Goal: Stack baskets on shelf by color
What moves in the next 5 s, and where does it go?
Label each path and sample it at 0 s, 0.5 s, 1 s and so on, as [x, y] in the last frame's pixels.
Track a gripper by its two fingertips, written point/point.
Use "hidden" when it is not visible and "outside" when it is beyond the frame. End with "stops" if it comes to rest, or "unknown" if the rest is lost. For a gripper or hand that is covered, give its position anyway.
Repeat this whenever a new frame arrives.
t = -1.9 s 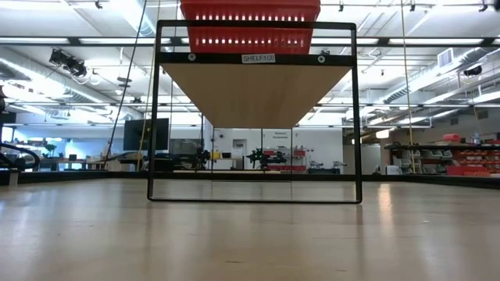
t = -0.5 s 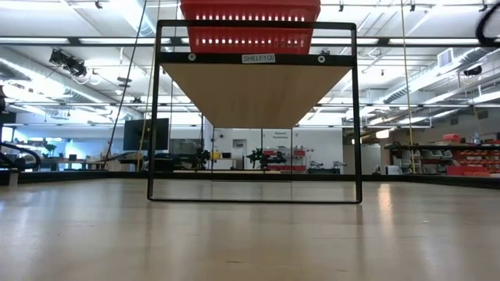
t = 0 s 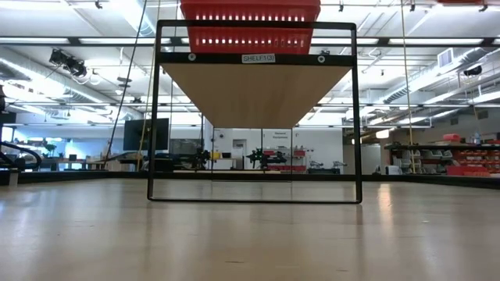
red plastic basket: [461, 1] [305, 2] [256, 4] [255, 6] [253, 9] [252, 14] [250, 27] stops
robot's right gripper: outside outside [256, 2]/[256, 2] [259, 13]/[259, 14] [262, 20]/[262, 21] [262, 21]/[262, 23] [263, 19]/[261, 29] [268, 13]/[267, 23] outside outside outside

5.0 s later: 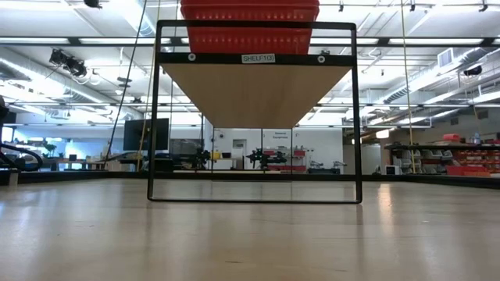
robot's left gripper: outside outside [143, 4]/[143, 4] outside [138, 15]/[138, 15] [141, 34]/[141, 34] [142, 58]/[142, 58] [131, 58]/[131, 58] [129, 77]/[129, 77] [129, 77]/[129, 77] [125, 55]/[125, 55]
robot's right gripper: outside outside [328, 39]/[328, 40] [338, 42]/[338, 43] [348, 55]/[348, 55] [362, 66]/[362, 66] [370, 100]/[370, 101] [361, 97]/[361, 97] [358, 103]/[358, 103] [357, 76]/[357, 76] [372, 63]/[372, 63]

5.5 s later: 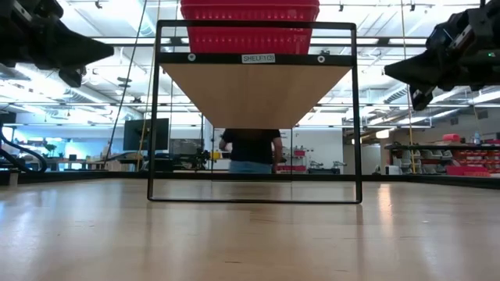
robot's left gripper: [114, 53]/[114, 53] [118, 45]/[118, 45] [126, 59]/[126, 58] [134, 70]/[133, 69] stops

